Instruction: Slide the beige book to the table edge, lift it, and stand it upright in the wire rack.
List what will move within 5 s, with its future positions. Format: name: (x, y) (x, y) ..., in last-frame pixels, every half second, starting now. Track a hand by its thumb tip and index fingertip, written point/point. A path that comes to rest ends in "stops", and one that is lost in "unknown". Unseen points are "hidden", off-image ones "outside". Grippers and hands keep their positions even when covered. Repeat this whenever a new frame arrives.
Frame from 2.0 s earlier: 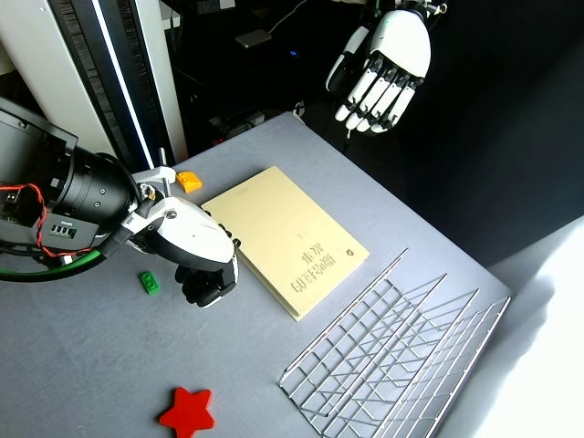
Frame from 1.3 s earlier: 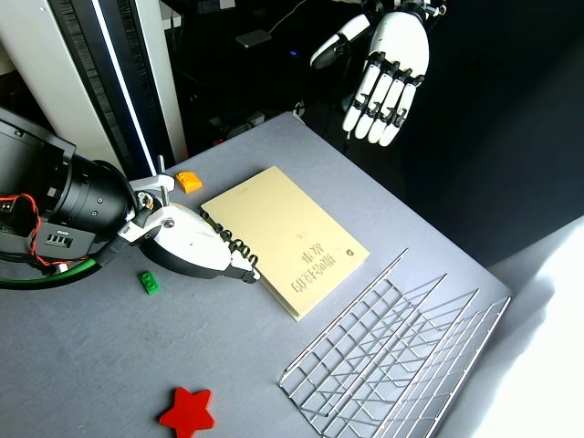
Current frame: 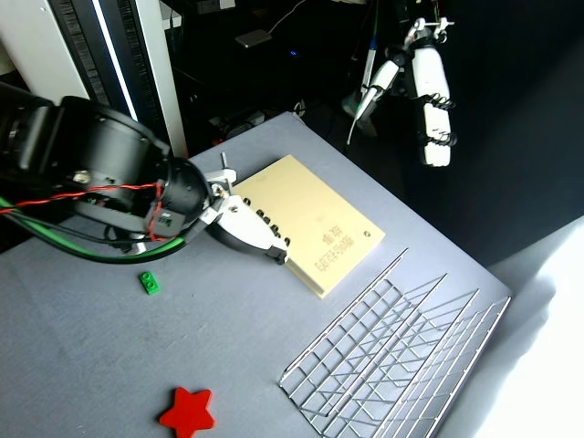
beige book: (305, 224) (325, 209) (337, 199) (346, 190) (352, 185) (357, 180) stops
left robot hand: (245, 202)/(268, 227) (272, 184)/(292, 210) (294, 176)/(313, 201) (305, 165)/(322, 189) (313, 161)/(330, 184) (321, 155)/(337, 178) (324, 154)/(341, 176) (330, 150)/(346, 172) (322, 161)/(343, 188) (305, 180)/(335, 218) (287, 200)/(327, 248)
right robot hand: (357, 118)/(428, 162) (358, 125)/(427, 164) (384, 136)/(438, 173) (411, 135)/(433, 176) (427, 146)/(431, 179) (431, 152)/(424, 181) (421, 160)/(417, 182) (408, 164)/(412, 181) (398, 169)/(407, 180) (391, 173)/(404, 180) (384, 177)/(400, 180)

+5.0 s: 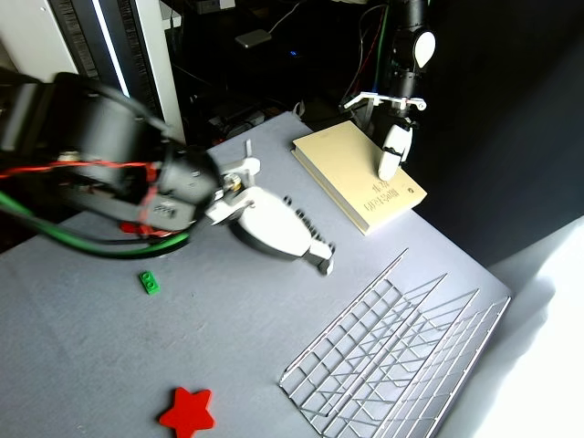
beige book: (359, 177) (357, 175) (355, 173) (356, 171) (368, 166) (380, 161) (414, 153) (462, 143) (510, 133) (520, 124) (506, 115)
left robot hand: (287, 200)/(327, 248) (238, 219)/(284, 278) (188, 239)/(242, 308) (149, 255)/(209, 332) (155, 258)/(212, 338) (161, 260)/(215, 343) (162, 262)/(217, 344) (159, 262)/(218, 342) (157, 263)/(219, 339) stops
right robot hand: (384, 177)/(400, 180) (379, 174)/(397, 178) (374, 172)/(394, 177) (372, 169)/(394, 175) (381, 163)/(404, 171) (391, 158)/(413, 168) (429, 141)/(445, 157) (485, 116)/(492, 141) (541, 90)/(540, 125) (545, 76)/(547, 122) (513, 68)/(528, 127)

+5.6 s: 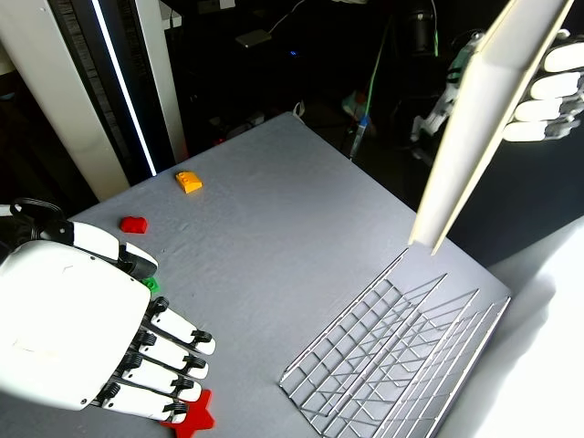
beige book: (488, 105) (456, 119) (459, 160) (448, 188) (443, 215) (445, 242) (432, 267) (417, 280) (413, 284) (411, 284) (401, 291)
left robot hand: (156, 268)/(214, 346) (156, 263)/(215, 338) (155, 264)/(217, 336) (158, 265)/(219, 334) (160, 260)/(221, 329) (163, 256)/(223, 325) (166, 254)/(226, 322) stops
right robot hand: (474, 59)/(505, 133) (436, 119)/(463, 171) (433, 137)/(464, 200) (422, 160)/(450, 226) (414, 191)/(448, 251) (413, 221)/(454, 271) (402, 246)/(447, 286) (391, 258)/(436, 291) (391, 261)/(433, 288) (388, 261)/(431, 290) (407, 239)/(471, 313)

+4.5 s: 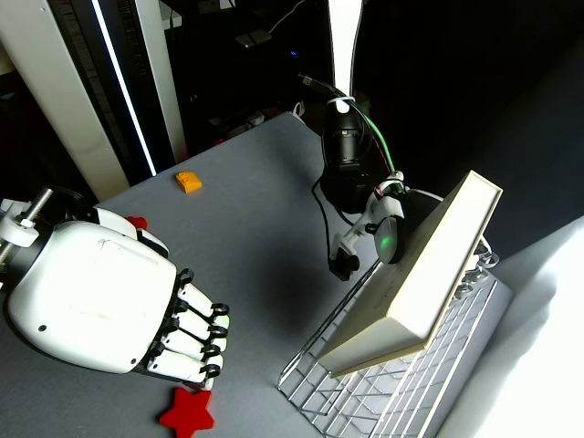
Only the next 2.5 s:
beige book: (411, 284) (401, 291) (398, 287) stops
right robot hand: (388, 261)/(431, 290) (407, 239)/(471, 313) (443, 184)/(522, 297) (434, 163)/(521, 259) (425, 142)/(521, 221) (415, 121)/(520, 183)

